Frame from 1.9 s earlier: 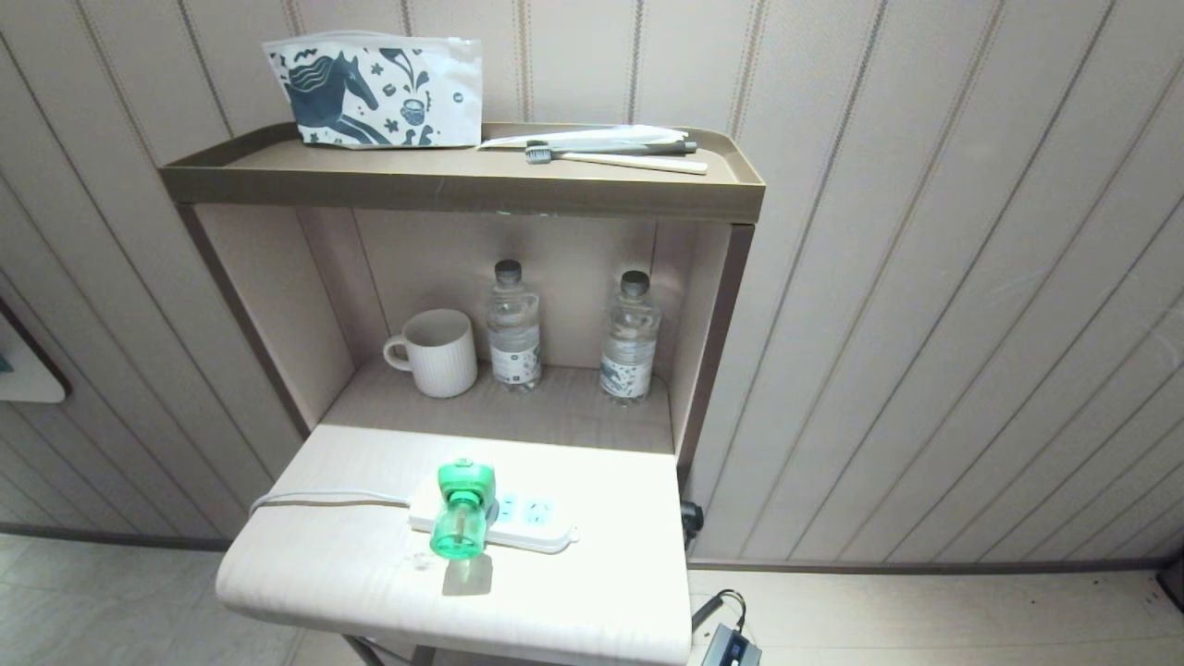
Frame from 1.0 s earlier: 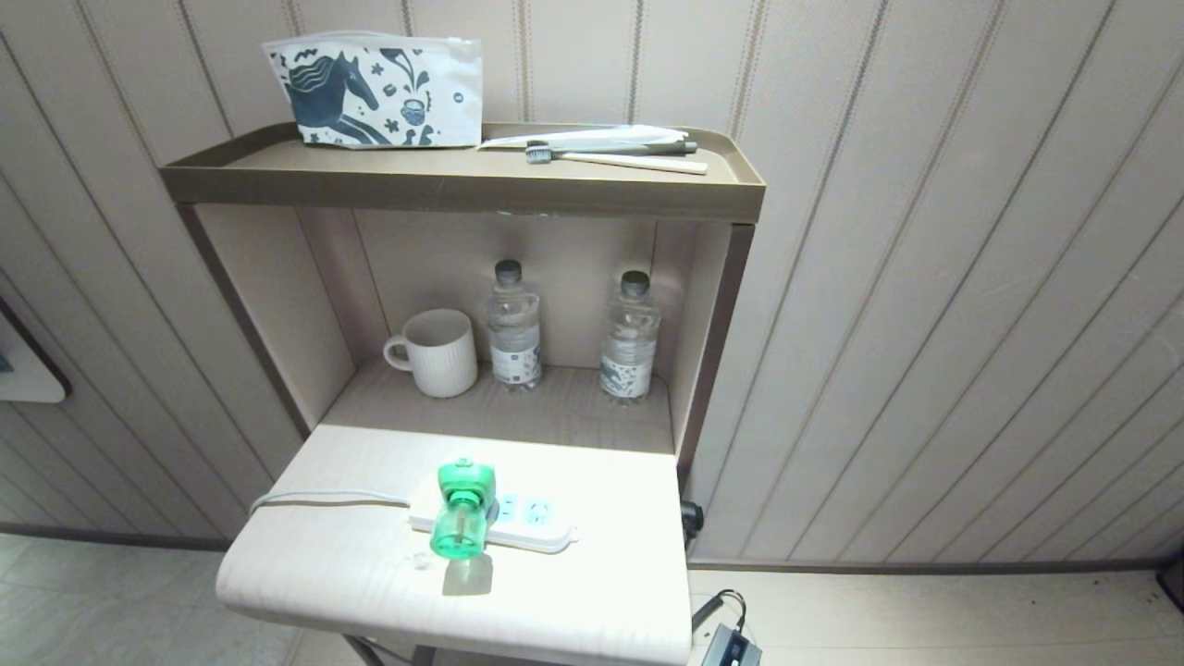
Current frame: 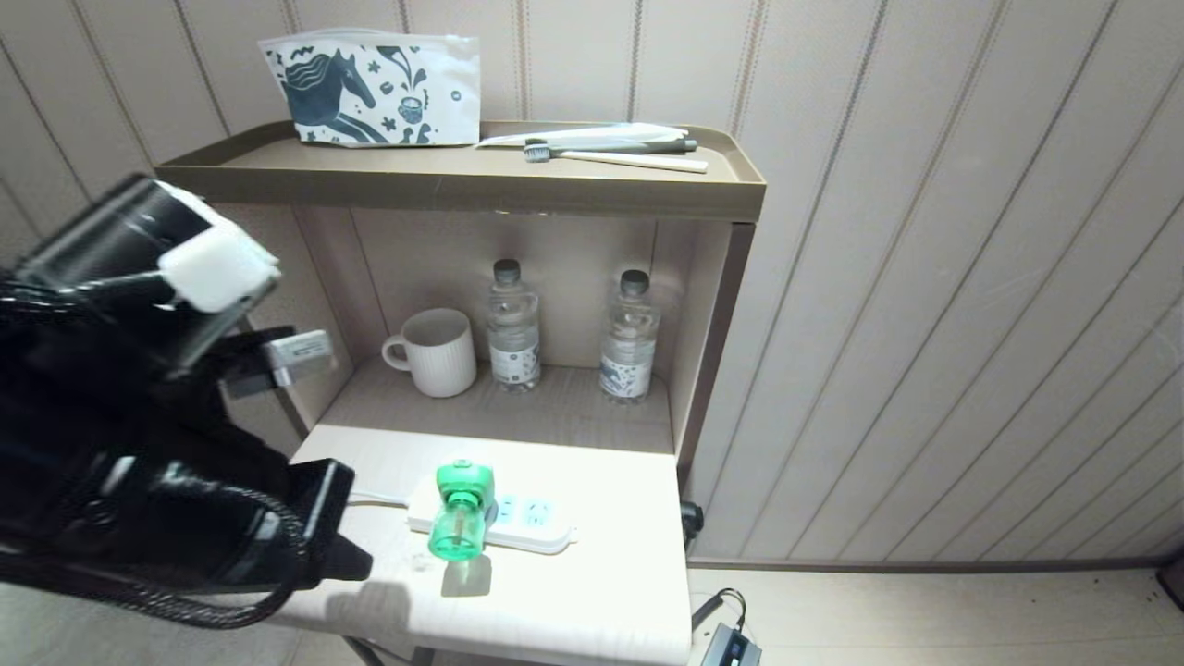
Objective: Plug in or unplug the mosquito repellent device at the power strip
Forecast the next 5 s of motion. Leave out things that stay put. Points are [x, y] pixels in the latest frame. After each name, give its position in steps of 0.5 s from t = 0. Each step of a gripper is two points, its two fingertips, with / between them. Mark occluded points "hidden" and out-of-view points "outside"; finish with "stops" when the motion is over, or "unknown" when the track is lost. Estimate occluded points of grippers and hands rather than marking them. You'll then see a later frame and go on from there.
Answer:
green mosquito repellent device: [462, 511] [462, 511] [462, 511] [462, 511] [462, 511] [462, 511] [461, 512] [453, 520] [450, 527] [457, 535] [463, 544]
robot's left gripper: [359, 573]/[362, 573] [424, 506]/[458, 504] [430, 487]/[516, 478] [415, 486]/[512, 476] [417, 493]/[516, 485] [419, 492]/[517, 499] [432, 486]/[503, 493] [444, 495]/[496, 502] [443, 501]/[496, 509] [452, 510]/[507, 519] [454, 514]/[510, 525]
robot's right gripper: outside outside outside outside outside outside outside outside outside outside [1018, 463]/[1019, 461]

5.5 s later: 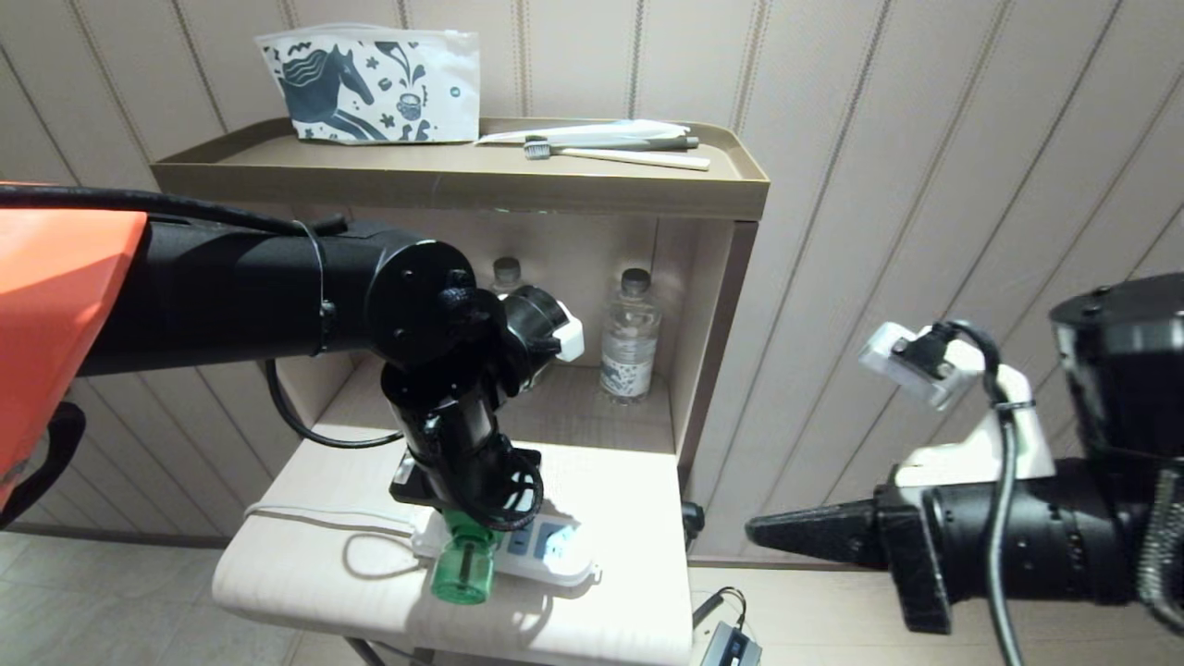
green mosquito repellent device: [470, 551] [474, 555] [478, 558] [481, 560] [484, 556] [486, 549] [487, 542] [485, 542] [470, 529] [461, 519] [308, 544]
robot's left gripper: [460, 515]/[517, 526] [463, 521]/[520, 532] [467, 528]/[523, 539] [474, 526]/[529, 536] [479, 525]/[533, 535] [480, 518]/[534, 528] [482, 511]/[536, 521] [469, 504]/[523, 515] [460, 494]/[514, 506] [451, 482]/[509, 493] [360, 465]/[428, 472]
robot's right gripper: [745, 533]/[747, 531] [628, 560]/[630, 558] [586, 565]/[588, 564] [569, 569]/[571, 567] [560, 577]/[562, 575] [561, 585]/[563, 583] [562, 586]/[564, 584] [564, 585]/[567, 584] [566, 588]/[568, 586] [565, 586]/[567, 585] [571, 575]/[573, 574]

